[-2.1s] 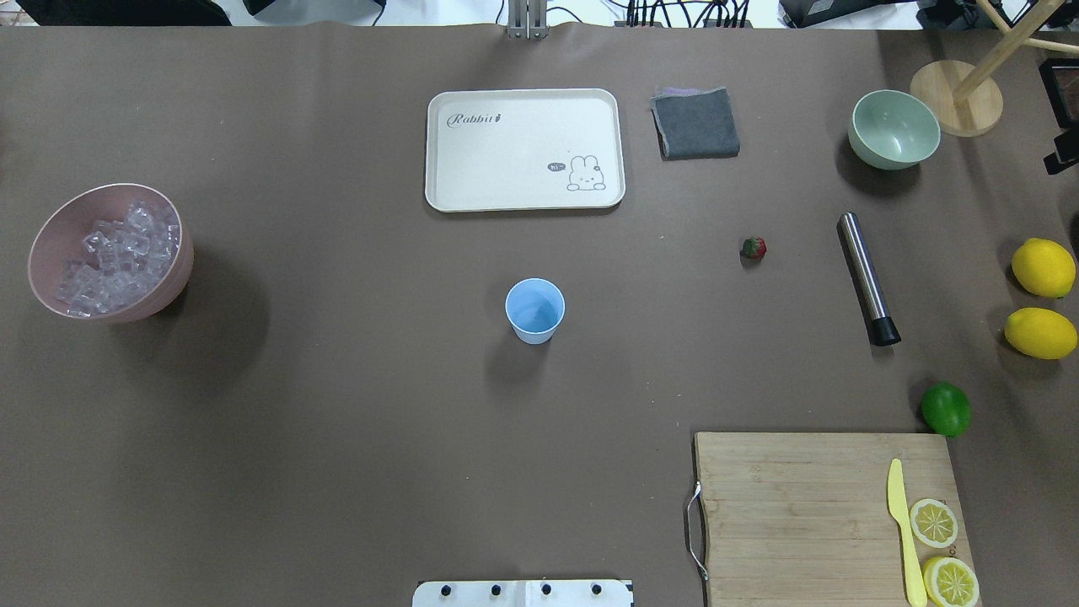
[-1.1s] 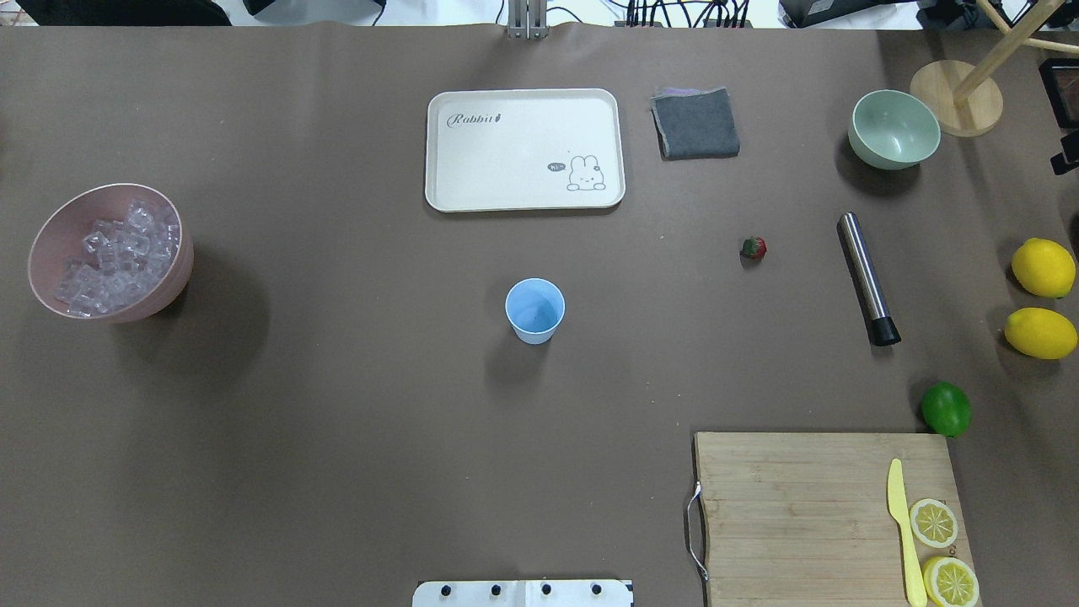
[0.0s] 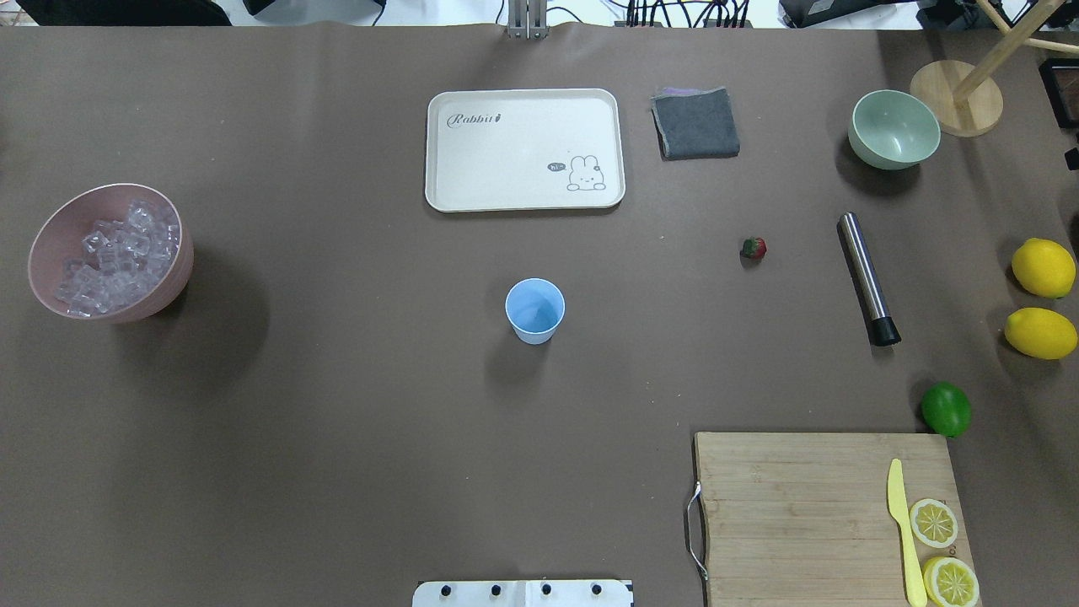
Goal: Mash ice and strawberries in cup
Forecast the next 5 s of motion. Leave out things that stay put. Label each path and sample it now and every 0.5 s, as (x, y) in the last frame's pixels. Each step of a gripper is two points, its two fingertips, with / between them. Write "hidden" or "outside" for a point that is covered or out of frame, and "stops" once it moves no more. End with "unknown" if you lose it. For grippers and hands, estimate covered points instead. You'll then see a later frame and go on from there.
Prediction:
robot's left gripper: outside outside outside (11, 168)/(73, 173) (73, 210)/(129, 218) (87, 214)/(141, 222) (105, 220)/(158, 231) (123, 228)/(151, 234) (141, 228)/(142, 228) (128, 219)/(146, 222) (102, 211)/(156, 223)
robot's right gripper: (1071, 162)/outside (1072, 163)/outside (1075, 169)/outside outside stops

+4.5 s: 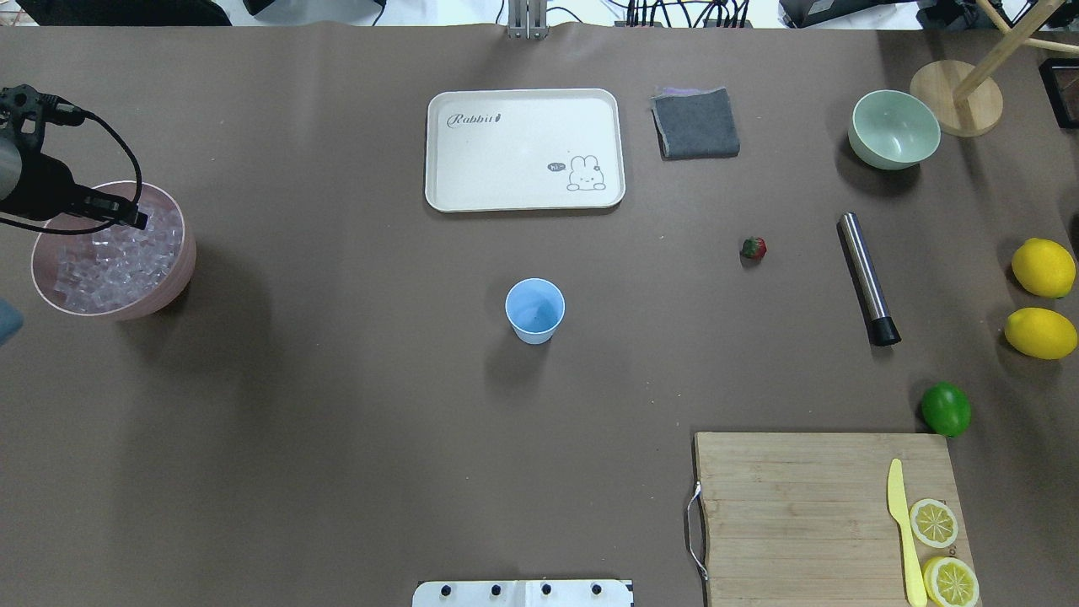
clear ice cube: (147, 219) (148, 220) (149, 220) (150, 221) (148, 220) (146, 206) (157, 170) (233, 148) (344, 160) (446, 194) (511, 239)
robot's left gripper: (132, 220)/(143, 222) (102, 211)/(155, 222) (113, 218)/(166, 229) (132, 223)/(163, 230) (141, 224)/(156, 228) (134, 216)/(149, 220) (138, 177)/(153, 180) (214, 153)/(228, 157) (335, 168)/(350, 171) (436, 204)/(452, 205) (512, 254)/(528, 255)

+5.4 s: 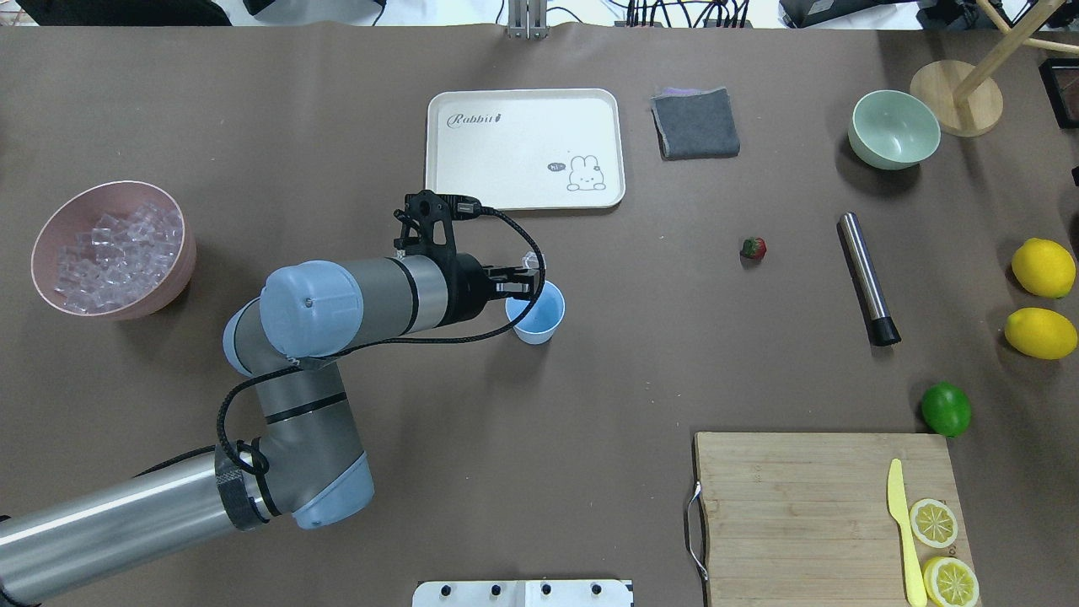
clear ice cube: (529, 265) (533, 274) (535, 287) (532, 308) (529, 320) stops
robot's left gripper: (528, 273)/(544, 275) (531, 282)/(547, 284) (528, 288)/(552, 291) (505, 270)/(552, 277) (407, 202)/(443, 209) (285, 152)/(314, 166) (170, 152)/(190, 175) (131, 196)/(148, 219) (127, 219)/(143, 240) (149, 239)/(165, 260) (147, 248)/(162, 268)
robot's right gripper: (1077, 178)/outside outside outside outside outside outside outside stops

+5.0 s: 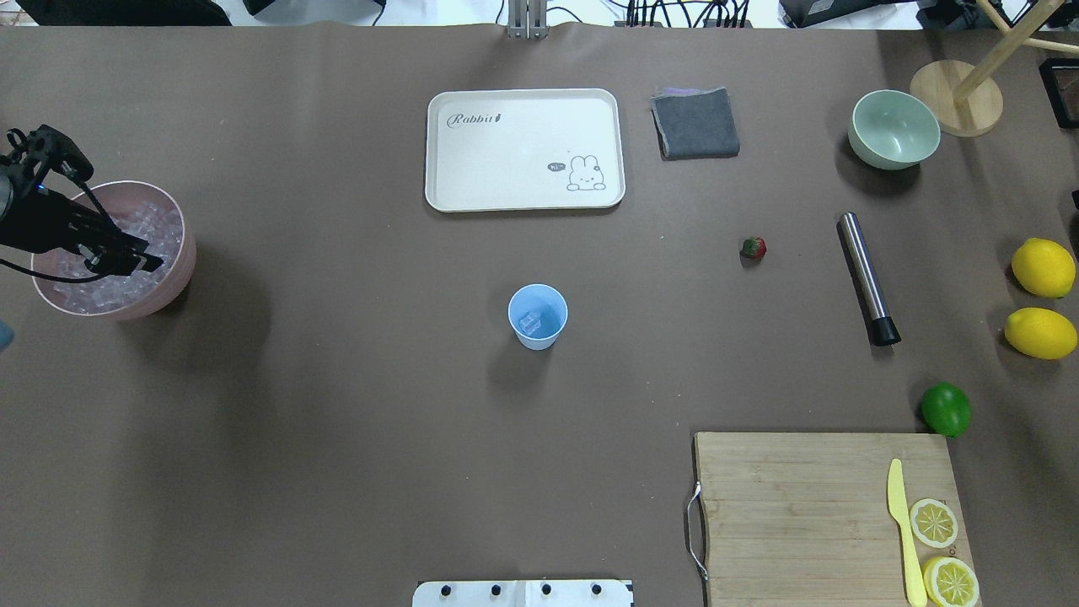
clear ice cube: (118, 275) (118, 275) (118, 275) (119, 276) (121, 277) (122, 279) (123, 279) (123, 275) (123, 269) (171, 229) (254, 189)
robot's left gripper: (147, 248)/(162, 268) (150, 260)/(154, 264) (143, 257)/(143, 258) (124, 248)/(140, 267) (106, 242)/(136, 275) (103, 249)/(134, 282) (108, 256)/(135, 285) (122, 264)/(133, 277) (123, 260)/(133, 273) (160, 227)/(169, 238) (244, 175)/(255, 184)

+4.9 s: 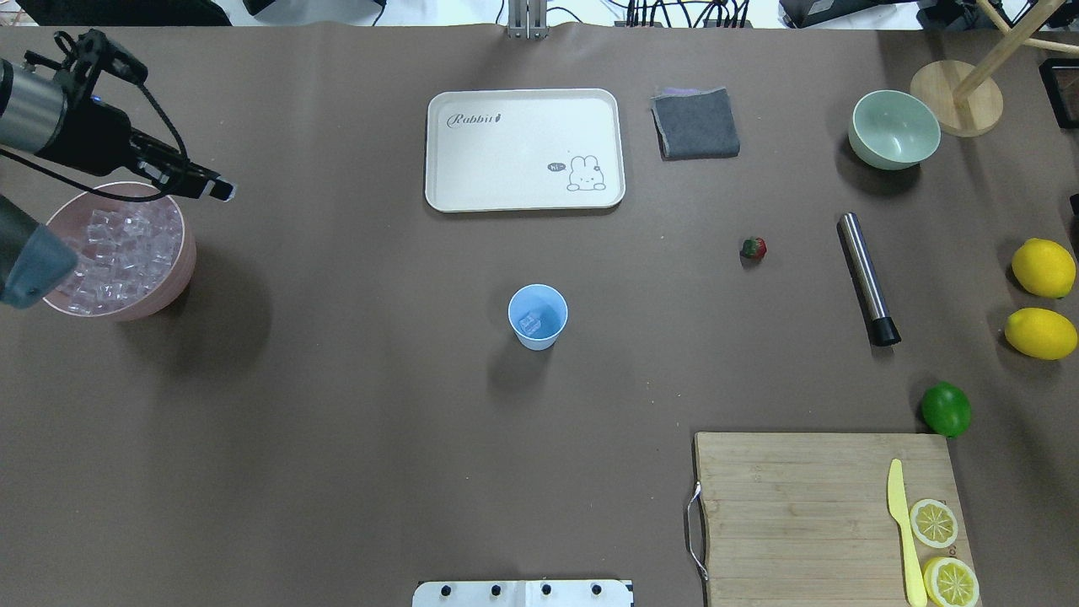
clear ice cube: (228, 191) (329, 184) (424, 226) (504, 283) (522, 298) (535, 310) (541, 317) (538, 319) stops
robot's left gripper: (221, 184)/(231, 194) (324, 173)/(337, 180) (418, 219)/(433, 224) (495, 274)/(512, 280) (536, 308)/(553, 314) (539, 309)/(556, 316) (533, 306)/(550, 312) (508, 290)/(554, 308) (430, 223)/(475, 247) (337, 178)/(374, 210) (235, 153)/(267, 185)
robot's right gripper: (1076, 205)/outside (1070, 197)/outside (1064, 192)/outside (1062, 191)/outside (1063, 190)/outside (1063, 191)/outside (1063, 191)/outside (1058, 190)/outside (1053, 192)/outside (1047, 198)/outside (1048, 201)/outside

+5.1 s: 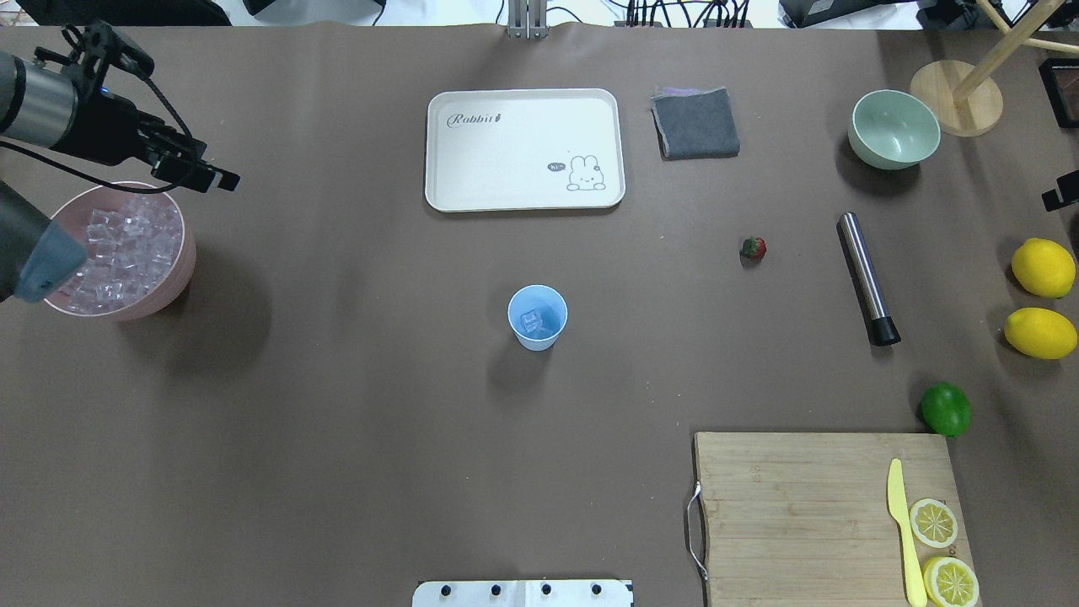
clear ice cube: (133, 246) (133, 246) (133, 246) (133, 246) (133, 246) (133, 246) (132, 248) (134, 251) (133, 237) (170, 205) (254, 173)
robot's left gripper: (209, 153)/(239, 184) (133, 165)/(159, 204) (107, 182)/(131, 221) (109, 200)/(130, 241) (126, 219)/(144, 261) (131, 229)/(147, 271) (127, 235)/(140, 278) (137, 250)/(143, 268) (131, 235)/(136, 251) (156, 202)/(161, 215) (227, 164)/(235, 171)
robot's right gripper: (1048, 203)/outside (1051, 204)/outside (1053, 207)/outside (1056, 210)/outside (1057, 212)/outside (1056, 211)/outside (1056, 210)/outside (1054, 208)/outside (1052, 205)/outside (1047, 202)/outside (1019, 191)/outside

